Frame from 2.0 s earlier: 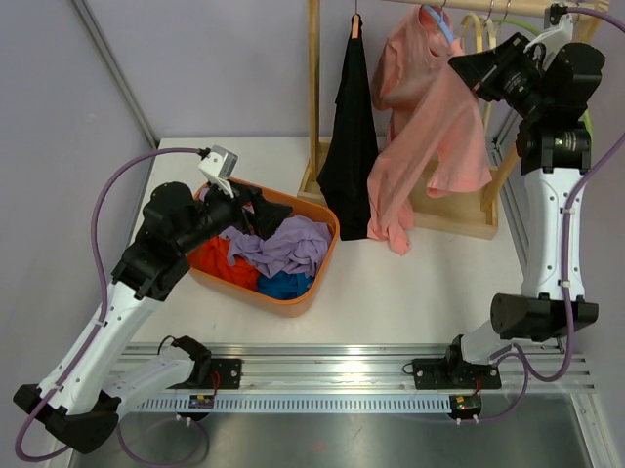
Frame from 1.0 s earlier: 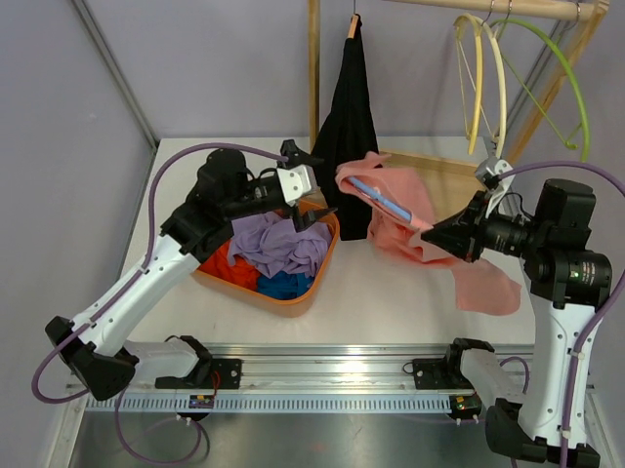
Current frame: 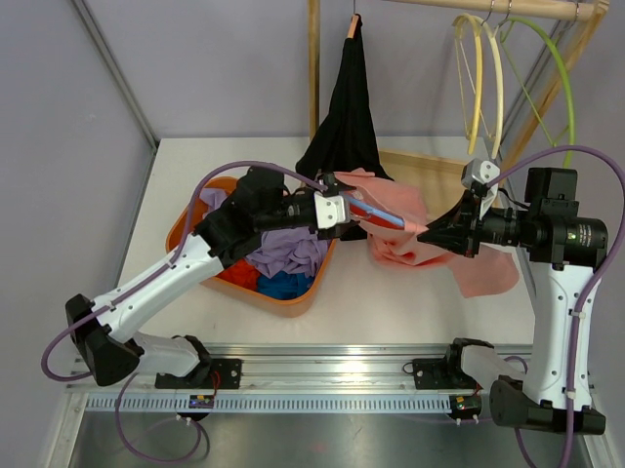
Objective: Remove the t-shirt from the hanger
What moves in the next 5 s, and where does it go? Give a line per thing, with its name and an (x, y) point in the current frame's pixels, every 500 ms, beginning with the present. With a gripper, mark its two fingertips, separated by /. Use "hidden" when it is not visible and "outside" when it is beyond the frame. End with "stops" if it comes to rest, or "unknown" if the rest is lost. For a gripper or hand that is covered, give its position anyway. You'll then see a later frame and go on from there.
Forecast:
pink t-shirt: (425, 236) (428, 239) (426, 236) (406, 214) (393, 214) (393, 219) (394, 219) (392, 218) (386, 220) (380, 230) (377, 239)
light blue hanger: (402, 225) (405, 228) (401, 220) (397, 189) (400, 174) (402, 174) (401, 174) (398, 172) (394, 172) (389, 189) (386, 208)
robot's left gripper: (357, 192)/(361, 221) (363, 203)/(364, 212) (358, 221)/(358, 225) (359, 204)/(361, 207) (372, 202)/(375, 203) (382, 201)/(385, 202) (382, 201)/(385, 203) (380, 202)/(383, 203) (373, 201)/(375, 203) (354, 209)/(356, 211) (354, 216)/(355, 220)
robot's right gripper: (419, 233)/(419, 232) (418, 236)/(418, 234) (415, 228)/(419, 222) (429, 186)/(455, 164) (414, 201)/(431, 183) (414, 173)/(440, 163) (407, 162)/(425, 157) (414, 153)/(414, 153) (398, 147)/(398, 147) (396, 197)/(406, 164) (385, 210)/(384, 173)

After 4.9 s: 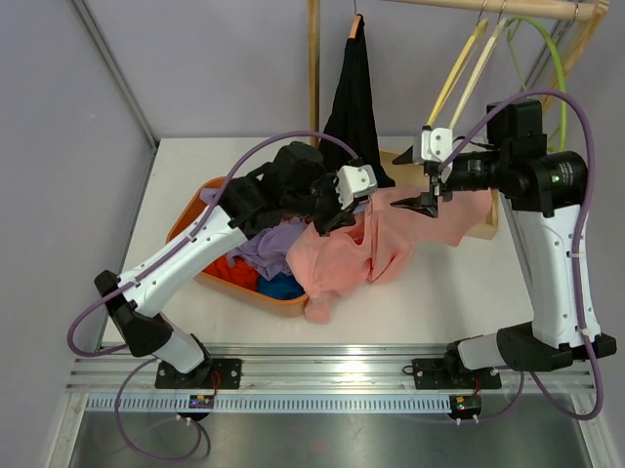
pink t-shirt: (376, 239) (381, 241) (391, 244) (408, 247) (417, 247) (418, 244) (418, 242) (418, 241) (416, 241) (417, 244) (420, 247)
light blue hanger: (386, 207) (387, 211) (397, 214) (413, 217) (421, 216) (421, 211) (420, 209) (418, 211) (418, 214) (418, 218) (413, 220)
robot's left gripper: (354, 218)/(355, 221) (358, 210)/(359, 214) (363, 205)/(363, 209) (361, 173)/(371, 210) (332, 152)/(362, 162) (354, 185)/(381, 185) (360, 177)/(360, 177) (340, 177)/(340, 177) (335, 176)/(335, 176) (338, 178)/(338, 178) (331, 199)/(331, 199)
robot's right gripper: (391, 203)/(393, 163) (381, 213)/(380, 188) (383, 217)/(383, 204) (399, 217)/(400, 213) (422, 220)/(424, 217) (421, 213)/(424, 210) (423, 211)/(426, 208) (425, 214)/(428, 211) (425, 211)/(428, 208) (423, 223)/(426, 219) (428, 209)/(432, 206)

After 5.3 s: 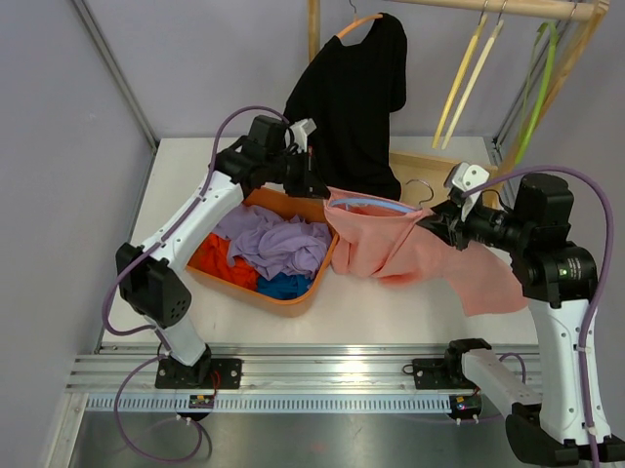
pink t-shirt: (422, 250) (422, 253) (405, 254) (388, 254) (374, 254) (370, 249) (371, 248) (389, 261) (398, 260) (400, 252) (406, 240)
light blue hanger: (410, 220) (412, 219) (397, 226) (381, 233) (369, 235) (367, 234) (369, 233) (397, 235) (417, 230) (427, 218) (433, 205)
robot's left gripper: (328, 195)/(328, 195) (328, 206)/(328, 206) (302, 197)/(302, 197) (334, 195)/(334, 195) (331, 204)/(331, 204) (331, 206)/(331, 206) (322, 205)/(322, 205) (305, 198)/(322, 210) (313, 200)/(333, 210) (333, 208)/(361, 209) (343, 207)/(370, 206)
robot's right gripper: (419, 218)/(421, 214) (427, 213)/(429, 208) (440, 204)/(440, 204) (400, 243)/(412, 225) (387, 235)/(402, 216) (365, 240)/(372, 224) (376, 229)/(376, 229) (417, 233)/(417, 233) (441, 228)/(442, 228) (464, 210)/(464, 210) (469, 206)/(469, 206)

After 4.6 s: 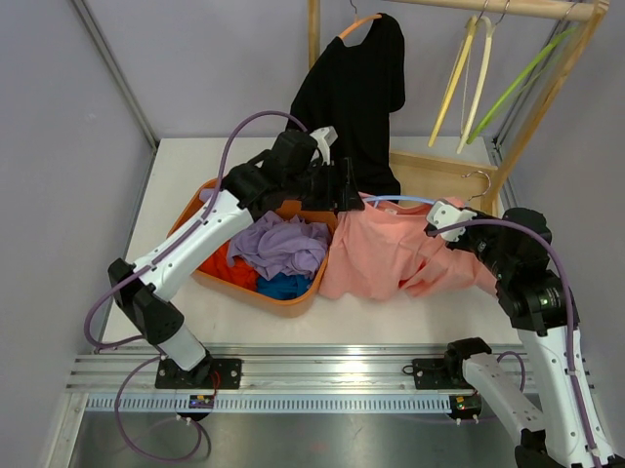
pink t-shirt: (400, 252) (407, 239) (412, 231) (415, 229) (403, 233) (438, 242) (425, 260) (419, 266) (416, 264) (410, 258) (404, 254)
light blue hanger: (428, 217) (434, 203) (437, 194) (434, 189) (420, 182) (429, 178) (409, 228) (400, 241) (393, 237) (380, 228) (371, 221)
robot's left gripper: (335, 206)/(362, 206) (341, 212)/(366, 213) (331, 186)/(346, 195) (341, 192)/(341, 192) (294, 201)/(294, 201) (307, 181)/(323, 201) (347, 183)/(358, 207) (381, 220)/(392, 236) (384, 234)/(385, 236) (358, 225)/(359, 226) (365, 216)/(367, 217)
robot's right gripper: (465, 210)/(466, 210) (471, 200)/(471, 200) (477, 190)/(478, 189) (475, 187)/(475, 187) (465, 185)/(465, 184) (477, 173)/(478, 173) (432, 214)/(432, 214) (423, 207)/(423, 207) (422, 213)/(423, 206) (407, 227)/(424, 200) (383, 216)/(400, 212)

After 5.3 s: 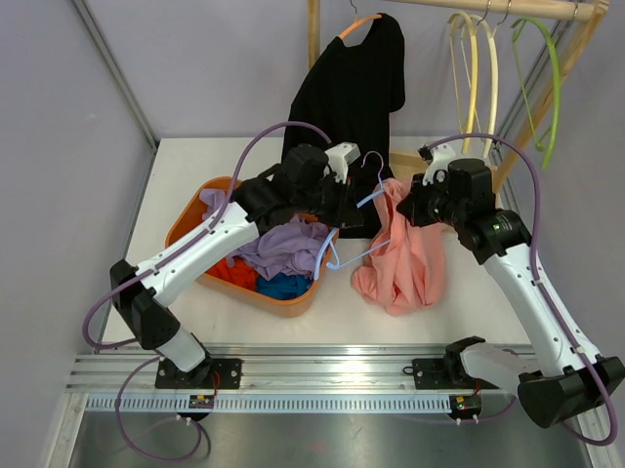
light blue hanger: (369, 220) (342, 225) (332, 232) (339, 245) (352, 254) (378, 196) (413, 123) (430, 100) (442, 79) (447, 62) (446, 58)
robot's left gripper: (360, 221)/(362, 222) (303, 232)/(304, 235) (291, 230)/(292, 233) (303, 230)/(303, 233) (311, 227)/(312, 230) (294, 174)/(313, 218) (216, 158)/(260, 187) (210, 172)/(253, 198) (225, 174)/(266, 200) (236, 179)/(275, 204) (243, 177)/(282, 202)
robot's right gripper: (400, 207)/(400, 207) (457, 198)/(457, 198) (420, 255)/(434, 223) (393, 267)/(389, 227) (384, 257)/(384, 257) (404, 247)/(404, 247) (447, 163)/(447, 163) (454, 125)/(455, 125) (455, 91)/(456, 91) (456, 75)/(456, 75) (453, 70)/(453, 70)

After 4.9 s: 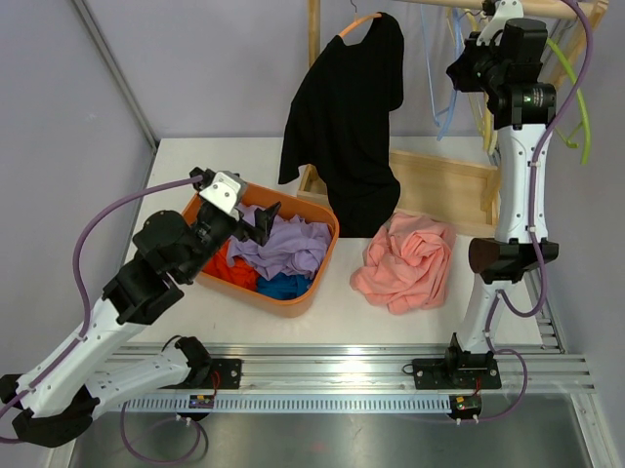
light blue hanger: (445, 57) (447, 70) (399, 184) (398, 185) (398, 185) (400, 185) (403, 169) (405, 149) (408, 122) (410, 96) (426, 72)
robot's left gripper: (242, 177)/(281, 202) (283, 189)/(316, 212) (323, 200)/(349, 223) (317, 201)/(343, 224) (300, 206)/(329, 227) (293, 210)/(323, 230) (294, 212)/(323, 232) (296, 211)/(325, 232) (293, 208)/(322, 229) (299, 206)/(328, 226) (300, 205)/(329, 223)
robot's right gripper: (454, 70)/(454, 70) (441, 78)/(460, 76) (456, 71)/(471, 66) (416, 177)/(432, 152) (393, 208)/(404, 198) (399, 208)/(408, 201) (404, 206)/(405, 205) (408, 181)/(408, 180) (397, 167)/(397, 166) (398, 115)/(399, 115) (415, 61)/(415, 62)

